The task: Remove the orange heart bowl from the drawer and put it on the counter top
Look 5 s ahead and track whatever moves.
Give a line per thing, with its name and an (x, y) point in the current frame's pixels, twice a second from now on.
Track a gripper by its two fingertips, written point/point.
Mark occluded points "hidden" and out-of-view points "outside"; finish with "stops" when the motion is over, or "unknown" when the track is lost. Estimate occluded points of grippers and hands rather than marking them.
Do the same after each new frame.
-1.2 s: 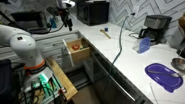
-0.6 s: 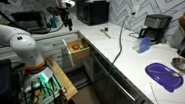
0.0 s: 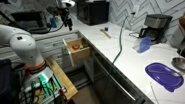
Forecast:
gripper: (71, 31)/(67, 28) (71, 31)/(67, 28) (71, 31)/(67, 28) (70, 33)/(66, 30) (71, 37)/(68, 33) (72, 42)/(69, 39) (72, 41)/(69, 38) (73, 45)/(70, 42) (75, 47)/(71, 44) (78, 48)/(74, 45) (78, 49)/(75, 47)

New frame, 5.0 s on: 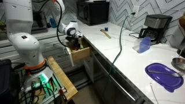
orange heart-shaped bowl: (76, 47) (76, 47) (76, 47) (74, 41) (75, 32) (78, 27) (84, 24) (95, 25) (103, 30) (106, 35) (109, 39)
gripper: (78, 49)/(75, 47) (78, 49)/(76, 48) (78, 48)/(78, 48) (76, 43)/(76, 43) (76, 35)/(76, 35) (80, 28)/(80, 27) (83, 27)/(83, 27) (96, 27)/(96, 27) (105, 34)/(105, 33) (109, 40)/(109, 40) (109, 43)/(109, 43)

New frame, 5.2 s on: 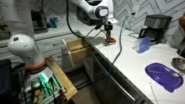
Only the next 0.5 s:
gripper: (109, 43)/(109, 43) (110, 39)/(110, 36)

